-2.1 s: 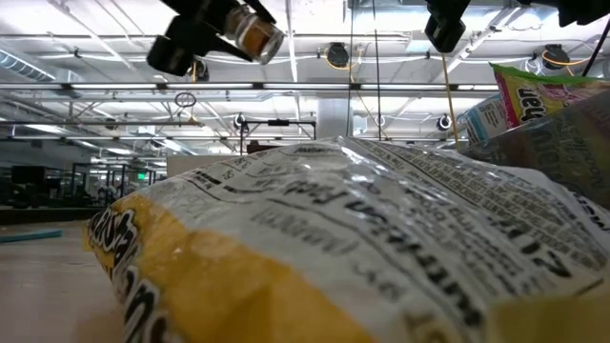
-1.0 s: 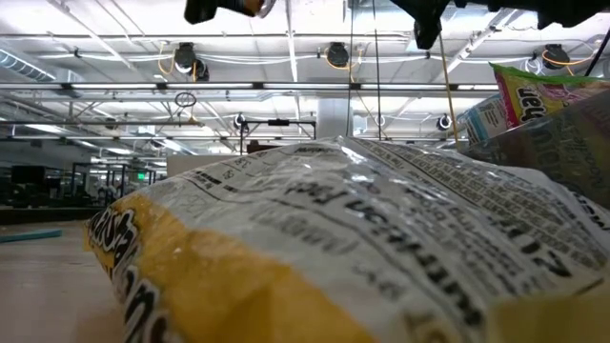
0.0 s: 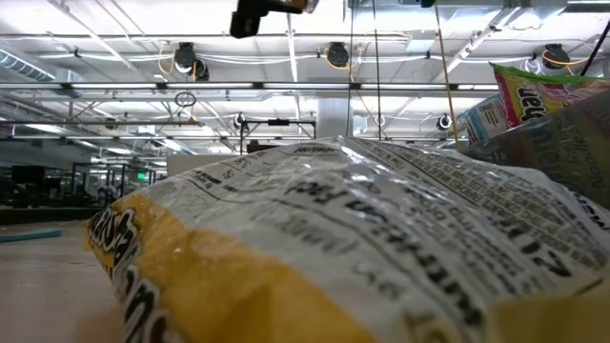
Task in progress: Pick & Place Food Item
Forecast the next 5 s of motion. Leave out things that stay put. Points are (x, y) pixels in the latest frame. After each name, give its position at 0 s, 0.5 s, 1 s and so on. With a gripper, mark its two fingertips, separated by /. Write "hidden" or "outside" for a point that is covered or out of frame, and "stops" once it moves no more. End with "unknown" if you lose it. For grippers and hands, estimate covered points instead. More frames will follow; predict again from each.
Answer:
small glass spice jar: (300, 1) (271, 49) (242, 96) (238, 130) (236, 149) (234, 155) (231, 151) (238, 154) hidden hidden hidden
robot's left gripper: (302, 9)/outside (274, 50)/(284, 25) (239, 114)/(252, 100) (233, 143)/(245, 136) (225, 168)/(234, 164) (229, 168)/(237, 164) (225, 163)/(232, 157) (229, 166)/(253, 161) (217, 182)/(241, 180) (218, 193)/(241, 193) (225, 199)/(247, 199)
robot's right gripper: outside outside/(370, 0) outside/(372, 13) (377, 7)/(378, 34) (380, 23)/(382, 51) (380, 24)/(382, 51) (380, 25)/(382, 52) (379, 26)/(382, 53) (381, 23)/(382, 51) (383, 28)/(383, 56) (387, 46)/(389, 74)

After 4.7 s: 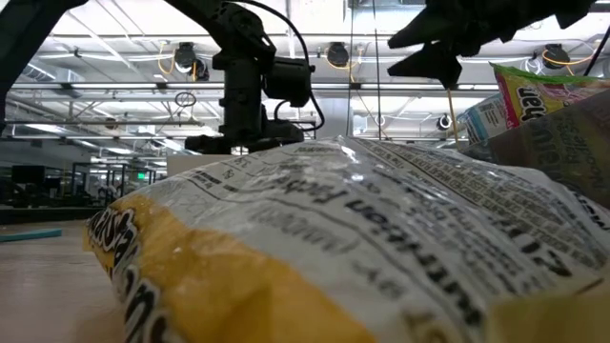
robot's left gripper: (227, 194)/(249, 193) (223, 201)/(245, 201) (222, 202)/(246, 202) (222, 201)/(251, 199) (241, 161)/(268, 158) (265, 112)/(290, 100) outside outside (204, 95)/(219, 68) (219, 112)/(228, 94) (228, 143)/(230, 133)
robot's right gripper: (386, 41)/(387, 69) (386, 42)/(387, 70) (386, 42)/(387, 70) (386, 42)/(387, 70) (385, 39)/(386, 68) (389, 30)/(387, 63) (394, 34)/(391, 70) (405, 17)/(396, 58) (390, 32)/(389, 66) (370, 45)/(378, 71) (370, 51)/(375, 68)

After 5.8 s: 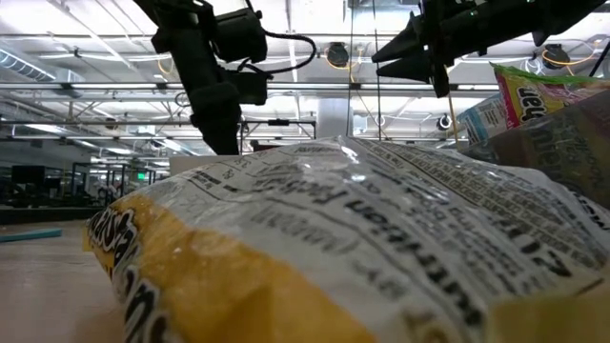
robot's left gripper: (242, 172)/(243, 169) (243, 190)/(244, 189) (256, 191)/(256, 189) (245, 161)/(247, 155) (222, 77)/(223, 61) (136, 70)/(138, 51) (75, 79)/(92, 65) outside/(38, 99) outside outside outside
robot's right gripper: (372, 59)/(376, 70) (373, 63)/(376, 72) (373, 64)/(377, 74) (373, 65)/(377, 75) (372, 62)/(376, 71) (370, 52)/(373, 63) (365, 40)/(371, 64) outside/(361, 37) outside/(380, 11) outside/(379, 14) outside/(376, 20)

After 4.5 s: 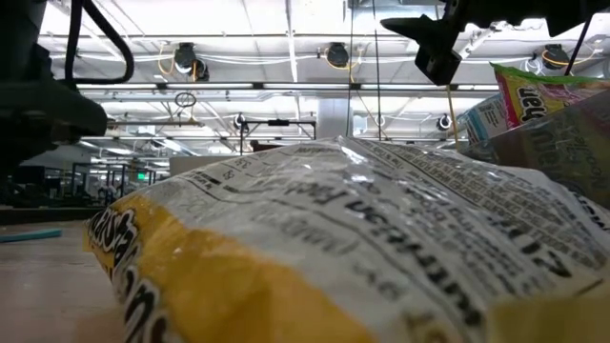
teal plastic spoon: (23, 236) (23, 236) (25, 236) hidden hidden (163, 61) (288, 20) (330, 21) (363, 21) stops
robot's left gripper: outside outside outside outside (10, 143)/(14, 142) (215, 62)/(217, 59) (282, 22)/(283, 19) (329, 27)/(329, 24) (354, 16)/(355, 13) stops
robot's right gripper: outside/(379, 14) outside/(376, 20) outside/(376, 19) outside/(376, 19) outside/(373, 3) outside outside/(365, 13) outside/(368, 10) (362, 5)/(372, 23) (367, 15)/(377, 29) (371, 19)/(375, 25)

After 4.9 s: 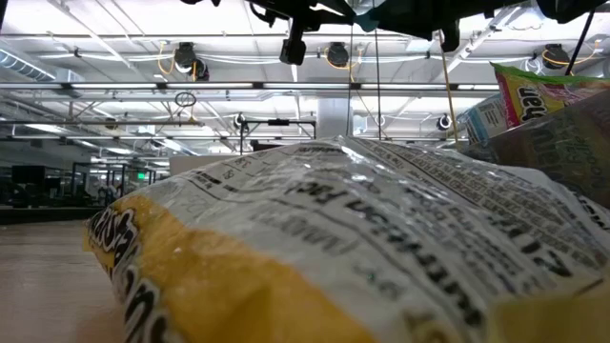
teal plastic spoon: (365, 20) (369, 16) (374, 11) hidden hidden (356, 46) (338, 63) (314, 85) (301, 96) (302, 90) (299, 78)
robot's left gripper: (355, 15)/(356, 12) (355, 17)/(356, 13) (361, 6)/outside outside outside (291, 24)/(293, 18) (265, 46)/(264, 42) (273, 61)/(272, 59) (295, 63)/(295, 61) (291, 66)/(291, 66) (288, 73)/(295, 61)
robot's right gripper: (370, 19)/(375, 25) (376, 22)/(378, 25) (391, 14)/(391, 14) outside outside (412, 45)/(412, 45) (350, 88)/(350, 88) (337, 111)/(337, 111) (343, 115)/(343, 115) (343, 109)/(343, 109) (340, 101)/(340, 101)

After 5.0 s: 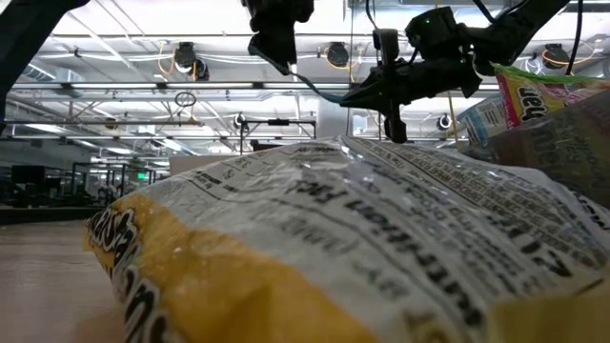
teal plastic spoon: (299, 78) (300, 71) (301, 64) (301, 65) (301, 67) (299, 68) (275, 57) (251, 46) (234, 71) (219, 105) (209, 131)
robot's left gripper: (288, 73)/(295, 61) (305, 65)/(306, 60) (305, 74)/(307, 72) (306, 74)/(307, 73) (306, 74)/(306, 74) (303, 74)/(303, 74) (297, 75)/(297, 75) (260, 57)/(261, 56) (228, 59)/(229, 58) (226, 120)/(228, 118) (226, 144)/(228, 143)
robot's right gripper: (340, 101)/(340, 101) (338, 92)/(338, 92) (336, 86)/(336, 86) (337, 88)/(337, 88) (337, 89)/(337, 89) (336, 84)/(336, 85) (335, 67)/(336, 85) (343, 72)/(344, 92) (341, 68)/(342, 88) (336, 70)/(338, 90) (327, 68)/(331, 88)

